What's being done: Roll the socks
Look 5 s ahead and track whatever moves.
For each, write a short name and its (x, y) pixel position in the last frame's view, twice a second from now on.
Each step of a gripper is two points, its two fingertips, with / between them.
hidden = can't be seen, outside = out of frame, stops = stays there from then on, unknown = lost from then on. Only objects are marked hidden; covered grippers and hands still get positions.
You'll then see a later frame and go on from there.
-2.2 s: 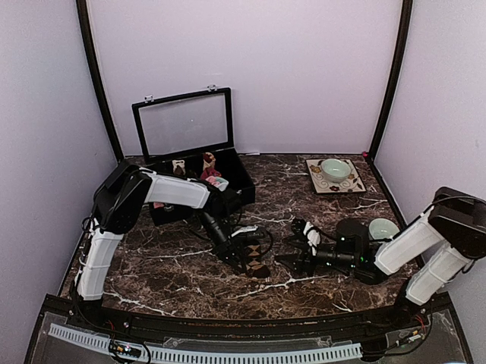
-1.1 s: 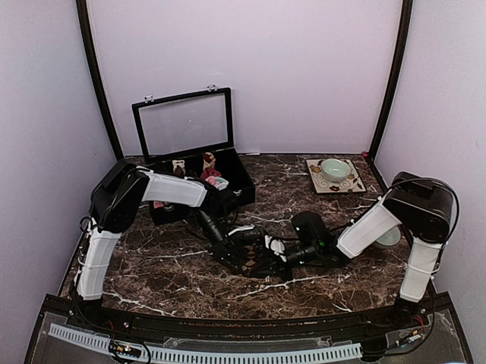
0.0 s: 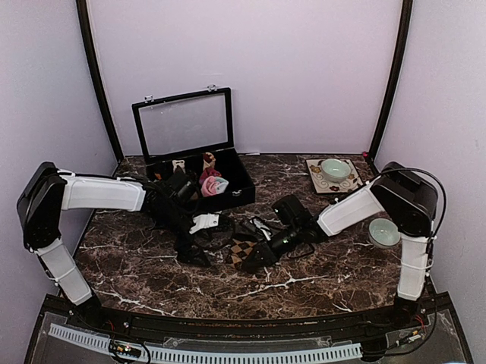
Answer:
brown argyle sock: (244, 254) (244, 252) (244, 250) (244, 250) hidden (244, 251) (242, 253) (238, 259) (235, 265) stops
robot's left gripper: (212, 240)/(209, 266) (232, 261)/(223, 287) (237, 262)/(229, 282) (241, 257)/(234, 275) (242, 256)/(239, 263) (241, 258)/(240, 259) (240, 260)/(239, 262) (237, 269)/(236, 269) stops
robot's right gripper: (246, 265)/(247, 265) (246, 264)/(247, 264) (246, 262)/(247, 263) (249, 261)/(249, 261) (250, 260)/(250, 260) (251, 247)/(264, 248) (286, 244)/(306, 242) (300, 206)/(322, 205) (266, 276)/(280, 247) (233, 278)/(235, 257) (238, 275)/(238, 259)

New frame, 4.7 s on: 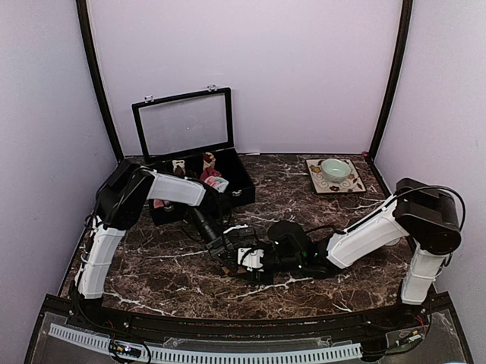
brown argyle sock: (235, 265) (235, 265) (235, 265) (235, 265) (235, 265) (235, 265) (231, 263) (228, 261) (227, 260) (224, 257) (226, 256)
robot's left gripper: (235, 272)/(235, 272) (234, 271)/(234, 272) (234, 272)/(234, 272) (234, 271)/(234, 271) (234, 270)/(234, 271) (234, 270)/(234, 271) (230, 266)/(230, 270) (204, 238)/(207, 258) (183, 191)/(195, 212) (204, 229)/(199, 255) (221, 257)/(215, 278)
robot's right gripper: (233, 276)/(234, 259) (251, 279)/(256, 246) (255, 274)/(268, 241) (267, 251)/(286, 228) (248, 290)/(252, 268) (239, 281)/(241, 265) (236, 271)/(236, 270) (235, 271)/(235, 270) (234, 272)/(235, 270) (229, 267)/(230, 266) (231, 267)/(232, 266)

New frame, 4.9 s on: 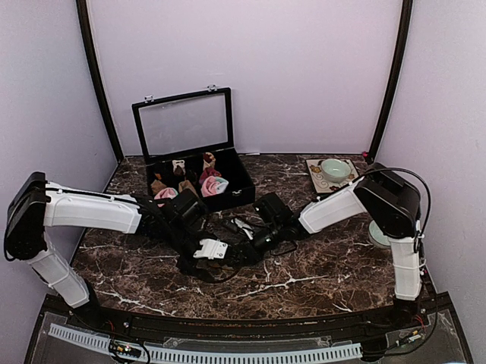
brown argyle sock: (226, 256) hidden hidden hidden hidden (230, 256) (231, 247) (233, 243) (233, 242) (230, 241) (230, 237)
robot's left gripper: (219, 255)/(212, 278) (222, 252)/(218, 266) (225, 255)/(219, 274) (223, 260)/(221, 269) (225, 263)/(225, 265) (219, 257)/(219, 260) (231, 230)/(231, 232) (231, 233)/(230, 235) (230, 234)/(229, 235) (226, 237)/(225, 238) (224, 224)/(220, 233)
robot's right gripper: (231, 267)/(232, 266) (233, 268)/(233, 267) (234, 269)/(235, 268) (235, 269)/(236, 269) (236, 268)/(238, 268) (257, 258)/(273, 247) (282, 224)/(300, 205) (253, 233)/(261, 205) (236, 237)/(241, 213) (236, 237)/(237, 228) (236, 229)/(236, 227)

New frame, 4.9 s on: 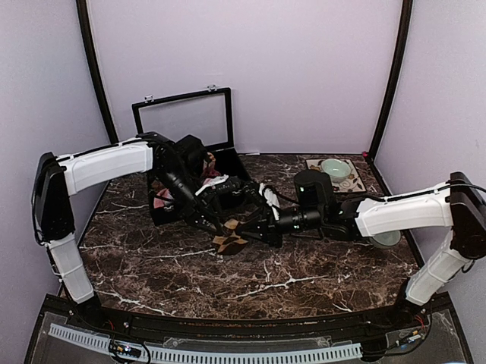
brown argyle sock: (230, 237) (226, 237) (223, 228) (226, 235) (225, 235) (222, 228) (220, 224) (218, 222) (220, 229) (221, 237) (222, 236)
robot's left gripper: (225, 227)/(221, 234) (223, 230)/(220, 244) (223, 220)/(222, 231) (225, 238)/(224, 242) (230, 240)/(227, 242) (225, 229)/(223, 238) (221, 216)/(221, 229) (217, 213)/(218, 219) (224, 225)/(223, 230) (225, 232)/(223, 236) (224, 230)/(222, 234)
robot's right gripper: (236, 230)/(237, 228) (232, 230)/(233, 229) (224, 226)/(226, 225) (220, 232)/(227, 224) (225, 228)/(227, 219) (226, 225)/(227, 223) (221, 217)/(223, 217) (219, 212)/(220, 212) (216, 214)/(223, 210) (219, 223)/(221, 216) (224, 226)/(224, 225)

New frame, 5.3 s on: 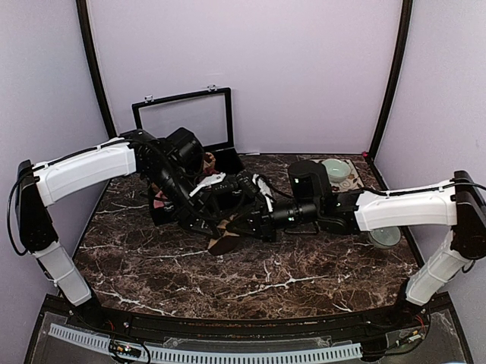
brown argyle sock: (224, 237) (222, 227) (220, 217) (219, 210) (220, 210) (223, 214) (221, 210) (220, 202) (234, 167) (240, 175) (245, 182)
robot's left gripper: (224, 226)/(219, 237) (226, 221)/(219, 239) (223, 215)/(224, 231) (221, 210)/(222, 224) (221, 208)/(222, 212) (232, 227)/(229, 230) (224, 231)/(221, 233) (227, 222)/(215, 231) (165, 181)/(173, 192) (142, 189)/(159, 191) (148, 186)/(162, 187)
robot's right gripper: (227, 228)/(228, 227) (226, 221)/(227, 219) (219, 211)/(220, 210) (218, 207)/(220, 207) (216, 197)/(223, 200) (227, 211)/(229, 200) (215, 214)/(215, 201) (212, 203)/(212, 201) (235, 160)/(236, 159) (242, 170)/(243, 169) (245, 173)/(246, 172)

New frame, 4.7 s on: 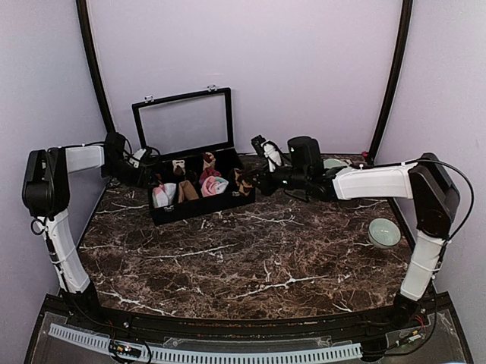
brown argyle sock: (244, 181) (245, 182) (247, 177) (248, 177) (251, 183) (253, 184) (253, 184) (257, 185) (260, 189) (264, 198) (264, 198)
black box with glass lid: (195, 167) (195, 167) (195, 167) (195, 167) (195, 167) (194, 168) (196, 170) (207, 184) (216, 196) (219, 202) (219, 202)
pink and white sock roll: (164, 196) (165, 196) (167, 196) (165, 196) (165, 196) (163, 196) (162, 197) (164, 210) (166, 220) (167, 226) (166, 226)
robot's left gripper: (145, 183)/(158, 185) (149, 187)/(163, 187) (148, 195)/(164, 202) (149, 155)/(163, 158) (141, 181)/(158, 181) (148, 190)/(156, 190) (149, 192)/(158, 193) (155, 198)/(163, 200) (166, 211)/(172, 215) (164, 215)/(175, 222) (159, 204)/(170, 212)
robot's right gripper: (244, 176)/(245, 175) (246, 177)/(247, 176) (248, 172)/(249, 171) (250, 172)/(251, 171) (253, 180)/(254, 179) (254, 180)/(255, 179) (254, 180)/(256, 179) (257, 182)/(258, 181) (258, 176)/(260, 175) (265, 199)/(266, 198) (263, 190)/(264, 189)

